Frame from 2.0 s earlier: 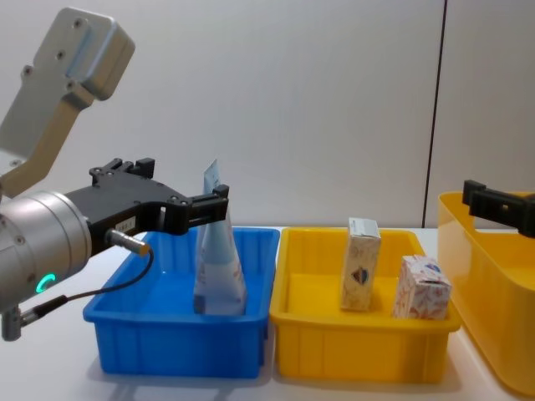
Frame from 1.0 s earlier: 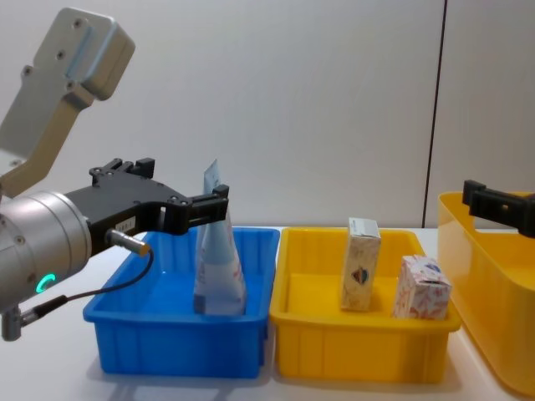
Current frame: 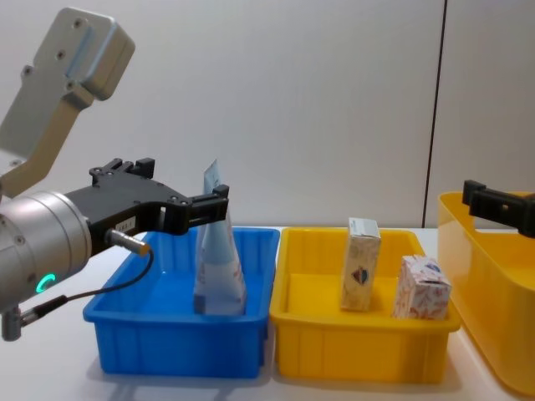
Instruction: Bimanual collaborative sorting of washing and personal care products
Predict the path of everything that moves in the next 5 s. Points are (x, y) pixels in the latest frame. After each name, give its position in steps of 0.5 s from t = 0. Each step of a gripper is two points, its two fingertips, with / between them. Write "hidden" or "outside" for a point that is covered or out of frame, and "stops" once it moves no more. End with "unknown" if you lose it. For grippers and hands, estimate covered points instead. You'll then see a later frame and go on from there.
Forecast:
light blue cleanser tube: (221, 266) (221, 266) (221, 266) (221, 266) (221, 266) (221, 266) (219, 265) (217, 264) (211, 261) (200, 231) (193, 161)
left gripper: (147, 170)/(223, 201) (142, 168)/(220, 198) (144, 189)/(223, 216) (167, 224)/(241, 250) (180, 247)/(250, 269) (182, 253)/(249, 267) (185, 251)/(244, 257) (195, 249)/(239, 251) (202, 247)/(232, 248) (189, 216)/(218, 216) (182, 145)/(211, 140)

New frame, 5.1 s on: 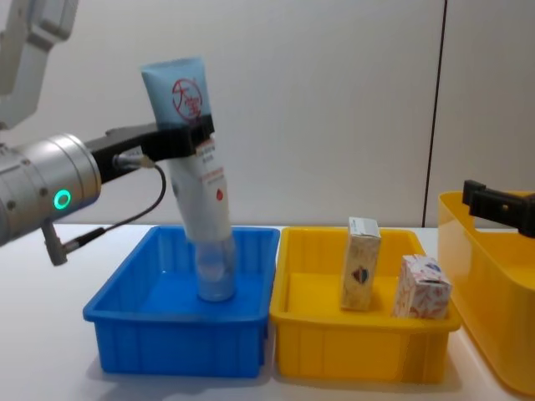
light blue cleanser tube: (191, 147) (221, 119) (241, 116) (247, 115) (249, 115) (249, 115) (249, 115) (249, 115) (250, 116) (273, 115) (346, 99)
left gripper: (181, 131)/(209, 125) (211, 104)/(241, 96) (233, 100)/(262, 92) (240, 99)/(270, 91) (242, 99)/(272, 91) (242, 99)/(273, 90) (242, 99)/(273, 90) (242, 99)/(273, 90) (240, 98)/(275, 90) (231, 97)/(287, 87) (229, 96)/(291, 87)
right gripper: (470, 194)/(533, 185) (466, 193)/(533, 184) (437, 184)/(512, 174) (363, 164)/(435, 156) (277, 165)/(347, 150) (242, 171)/(314, 149) (222, 179)/(291, 153) (230, 173)/(273, 157) (237, 168)/(270, 158) (265, 163)/(298, 154) (336, 145)/(369, 140)

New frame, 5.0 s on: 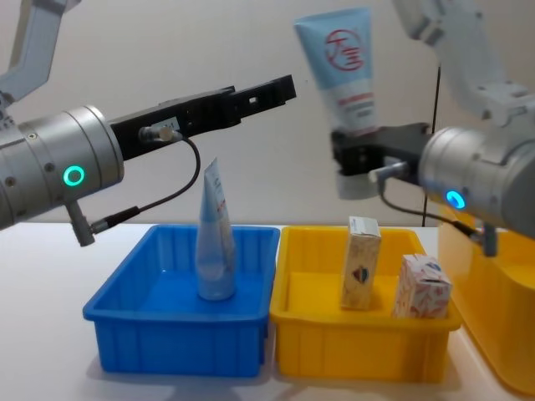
light blue cleanser tube: (346, 99) (456, 82) hidden hidden hidden hidden (523, 291) (520, 296) stops
left gripper: (229, 96)/(291, 87) (229, 96)/(291, 87) (229, 96)/(291, 87) (229, 96)/(291, 87) (229, 96)/(291, 87) (229, 96)/(291, 87) (229, 96)/(291, 87) (228, 98)/(290, 90) (220, 113)/(283, 110) (196, 147)/(263, 156) (167, 165)/(239, 188)
right gripper: (336, 145)/(369, 140) (441, 131)/(475, 127) outside outside outside outside outside outside outside outside (473, 190)/(533, 182)

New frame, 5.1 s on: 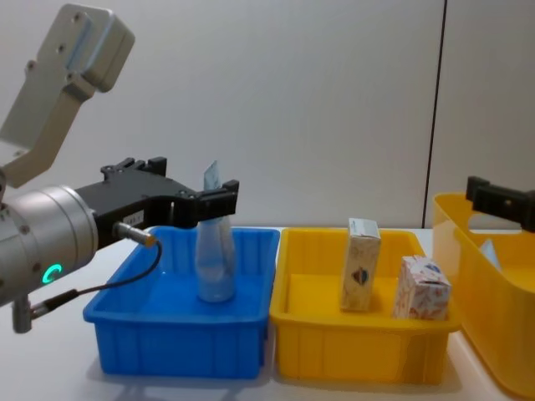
left gripper: (159, 170)/(232, 196) (151, 170)/(226, 200) stops
right gripper: (473, 190)/(533, 182) (471, 193)/(533, 184) (462, 201)/(529, 191) (446, 215)/(517, 203) (422, 237)/(495, 222) (396, 261)/(469, 246) (386, 276)/(461, 260) (385, 287)/(461, 270) (387, 294)/(464, 277) (393, 298)/(459, 282) (399, 288)/(451, 275)

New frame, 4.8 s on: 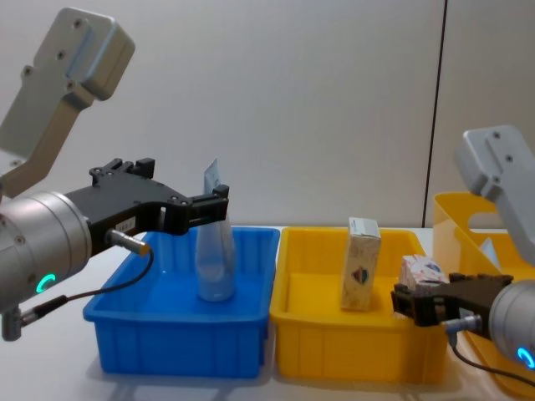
pink and white patterned box: (420, 300) (411, 282) (403, 249) (413, 152) (470, 79) hidden hidden hidden hidden hidden hidden
right gripper: (398, 298)/(455, 284) (400, 276)/(447, 265) (403, 237)/(441, 231) (420, 136)/(454, 132) (481, 60)/(512, 58) outside outside outside outside outside outside

